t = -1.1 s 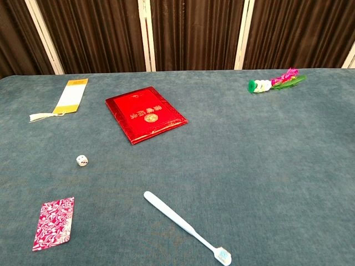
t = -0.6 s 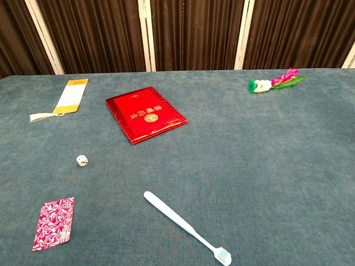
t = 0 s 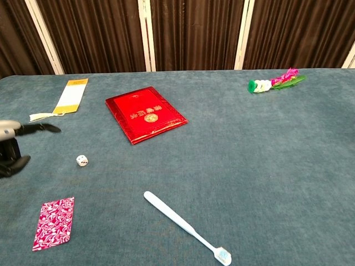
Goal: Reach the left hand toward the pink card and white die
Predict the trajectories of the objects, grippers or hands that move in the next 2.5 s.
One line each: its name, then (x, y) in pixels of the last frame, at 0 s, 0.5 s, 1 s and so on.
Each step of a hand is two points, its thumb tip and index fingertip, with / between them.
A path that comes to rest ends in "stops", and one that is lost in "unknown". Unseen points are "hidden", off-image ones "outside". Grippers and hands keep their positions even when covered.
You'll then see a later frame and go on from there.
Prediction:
white die: (82, 161) (82, 161) (83, 160) (81, 161) (78, 163) (76, 165)
five-fingered robot hand: (29, 157)/(60, 131) (41, 174)/(71, 149) (50, 183)/(80, 157) outside outside outside

